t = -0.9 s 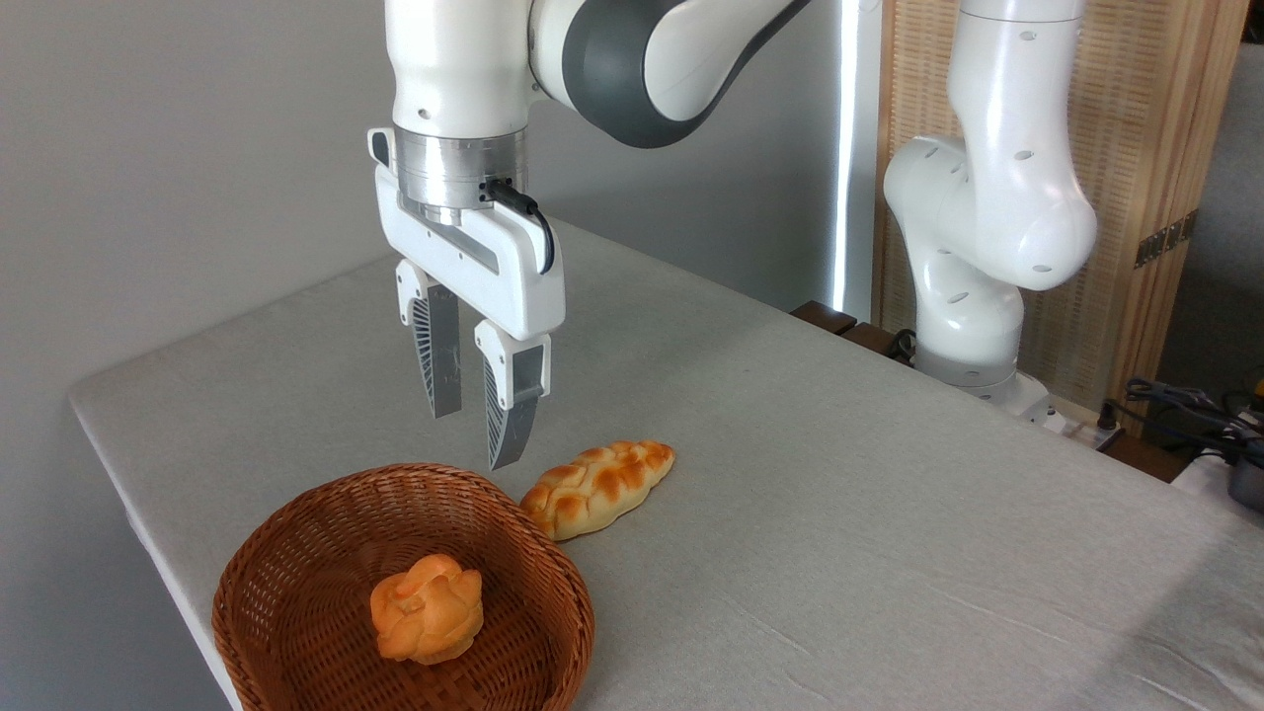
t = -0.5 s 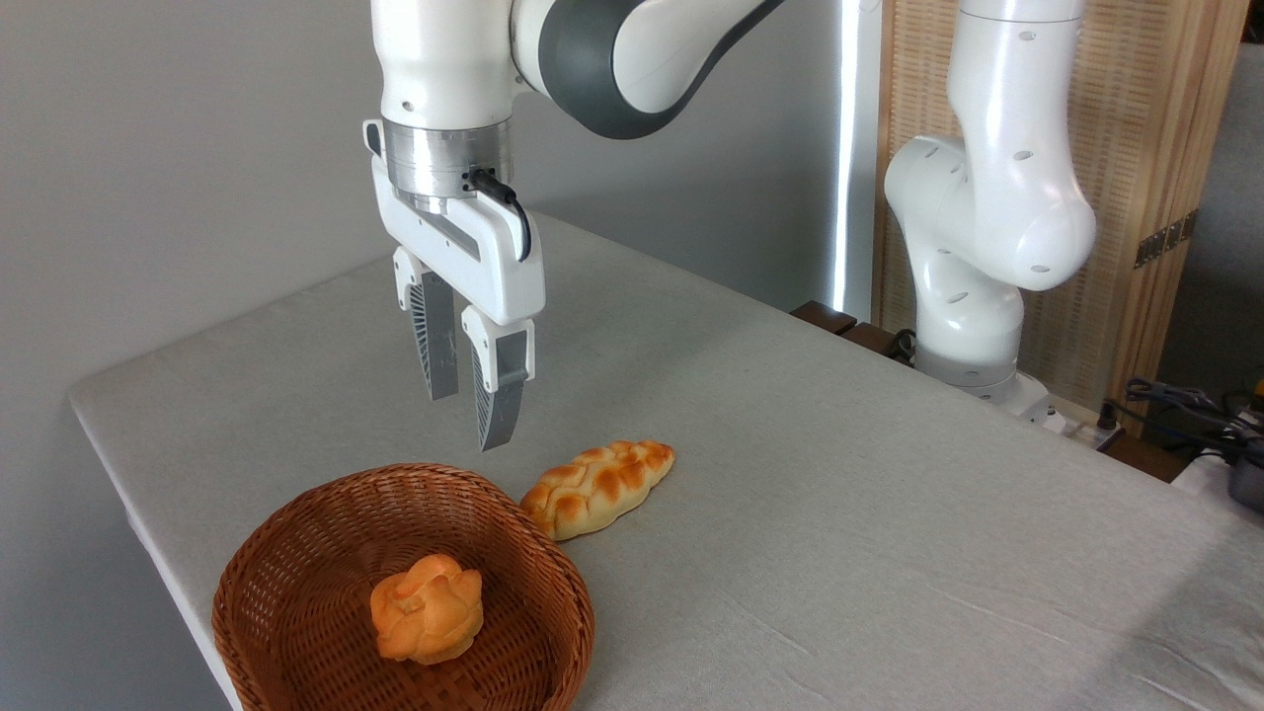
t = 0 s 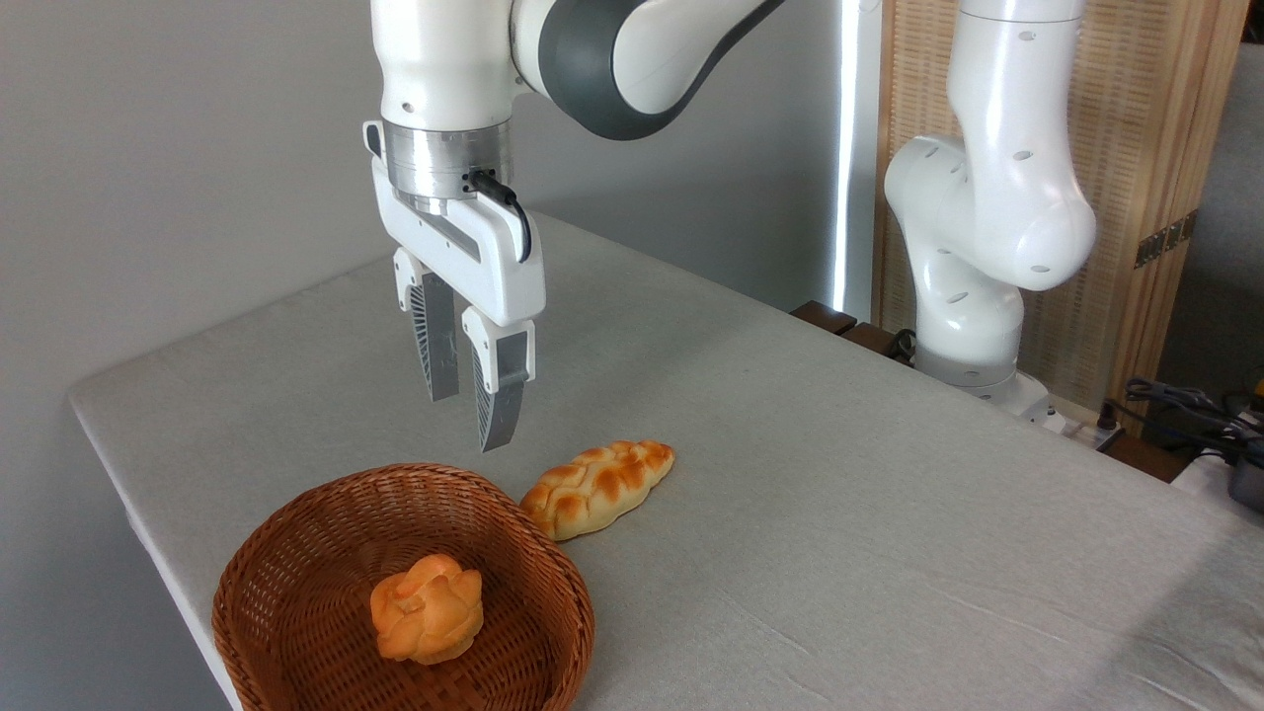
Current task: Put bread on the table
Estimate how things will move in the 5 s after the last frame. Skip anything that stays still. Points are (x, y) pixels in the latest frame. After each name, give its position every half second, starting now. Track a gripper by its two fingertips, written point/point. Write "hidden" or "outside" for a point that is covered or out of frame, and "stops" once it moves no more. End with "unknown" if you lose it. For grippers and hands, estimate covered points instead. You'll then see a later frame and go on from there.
robot gripper: (442, 397)/(494, 448) (444, 399)/(496, 450) (444, 399)/(496, 450) (444, 399)/(496, 450) (444, 399)/(496, 450) (444, 399)/(496, 450) (444, 399)/(496, 450) (444, 401)/(496, 452) (442, 417)/(494, 471) (439, 433)/(492, 490) (410, 495)/(463, 555)

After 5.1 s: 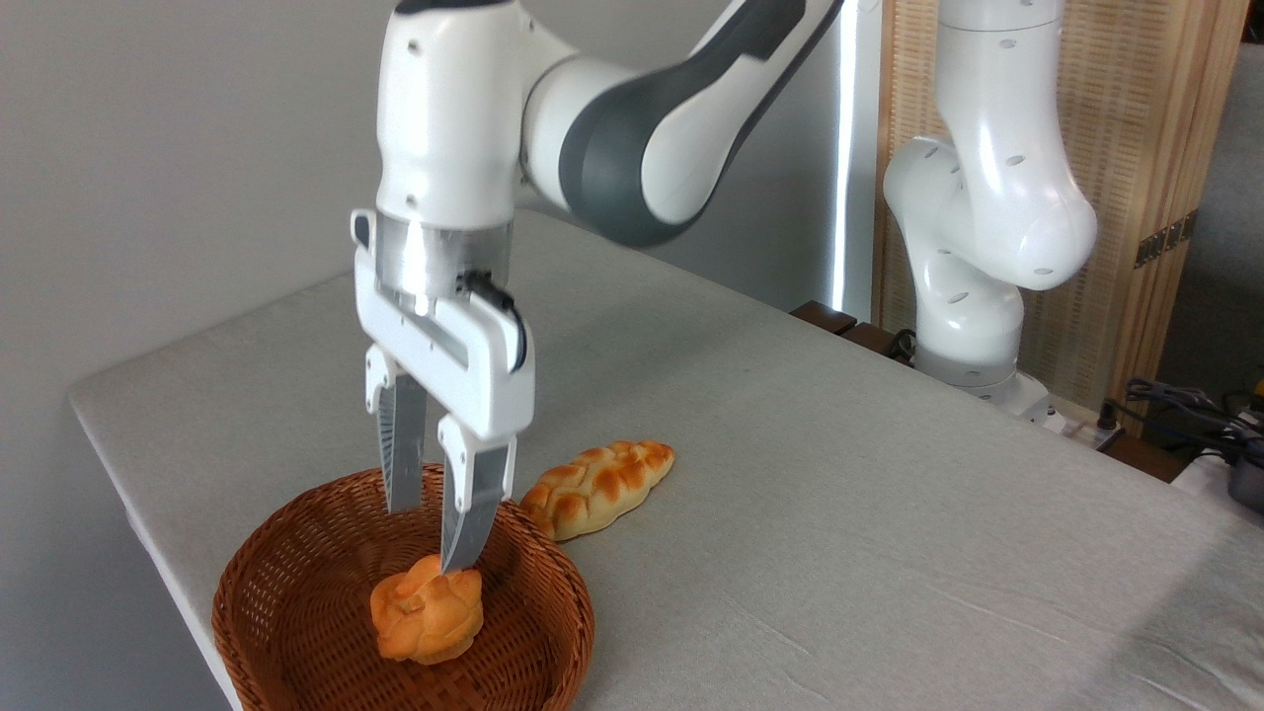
round orange bread roll: (427, 608) (427, 608) (425, 612) (424, 616) (421, 598) (418, 549) (481, 518) (589, 499) (636, 492) (646, 496) (648, 496)
robot gripper: (403, 510)/(456, 571) (393, 565)/(444, 628) (401, 575)/(447, 634) (408, 585)/(450, 640) (411, 570)/(450, 622) (407, 520)/(443, 567) (468, 490)/(505, 534) (572, 474)/(613, 515) (612, 466)/(662, 513) (606, 464)/(668, 517) (517, 407)/(581, 462)

